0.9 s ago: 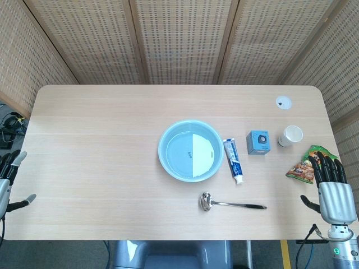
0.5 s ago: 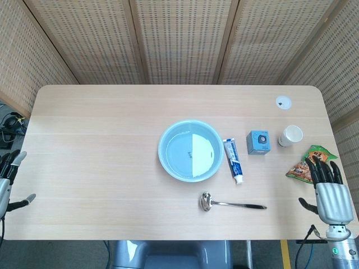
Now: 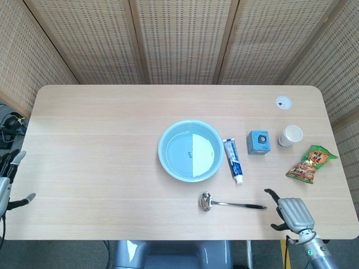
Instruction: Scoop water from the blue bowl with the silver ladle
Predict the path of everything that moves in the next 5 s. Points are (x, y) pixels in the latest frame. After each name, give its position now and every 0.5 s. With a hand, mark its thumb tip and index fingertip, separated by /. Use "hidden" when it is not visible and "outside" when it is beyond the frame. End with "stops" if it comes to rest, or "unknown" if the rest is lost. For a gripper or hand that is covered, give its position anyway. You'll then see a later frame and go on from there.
silver ladle with black handle: (231, 204) (231, 204) (231, 204) (231, 204) (231, 204) (231, 205) (230, 208) (231, 204) (229, 201) (225, 178) (223, 152)
right robot hand: (272, 225)/(265, 190) (256, 215)/(251, 198) (252, 212)/(249, 200) (253, 210)/(251, 200) (253, 209)/(251, 202) (253, 209)/(251, 202) (256, 209)/(254, 203) (259, 210)/(258, 203) (259, 207)/(258, 200) (255, 184)/(254, 176) (250, 156)/(249, 149)

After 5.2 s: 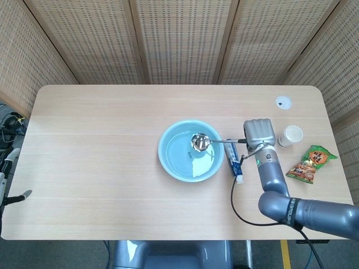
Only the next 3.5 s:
silver ladle with black handle: (223, 141) (222, 142) (219, 146) (214, 150) (208, 156) (213, 149) (216, 145) (219, 143)
right robot hand: (247, 145)/(247, 138) (239, 142)/(238, 135) (238, 140)/(237, 133) (237, 141)/(236, 134) (228, 150)/(226, 144) (231, 150)/(230, 143) (235, 148)/(235, 141) (238, 147)/(238, 139)

